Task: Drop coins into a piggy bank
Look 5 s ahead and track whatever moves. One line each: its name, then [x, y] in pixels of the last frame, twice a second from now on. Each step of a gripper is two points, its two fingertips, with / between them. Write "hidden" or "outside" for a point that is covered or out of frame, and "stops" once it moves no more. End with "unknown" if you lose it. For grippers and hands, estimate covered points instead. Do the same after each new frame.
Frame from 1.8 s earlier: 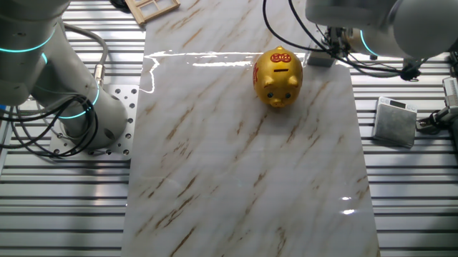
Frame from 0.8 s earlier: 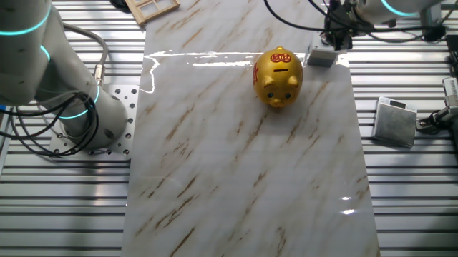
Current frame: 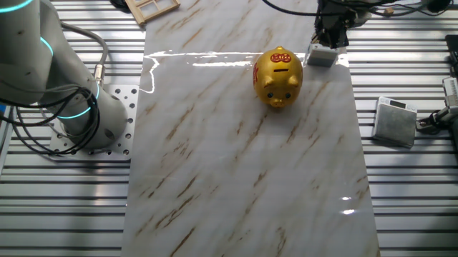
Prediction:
small coin: [313, 41] [312, 41] [311, 41] [306, 46] [294, 55] [285, 62] [283, 65] stops
gripper: [314, 41]/[314, 42] [313, 42]/[313, 42] [313, 42]/[313, 42] [309, 46]/[310, 46] [294, 56]/[294, 56] [285, 63]/[285, 63] [285, 65]/[285, 66] stops

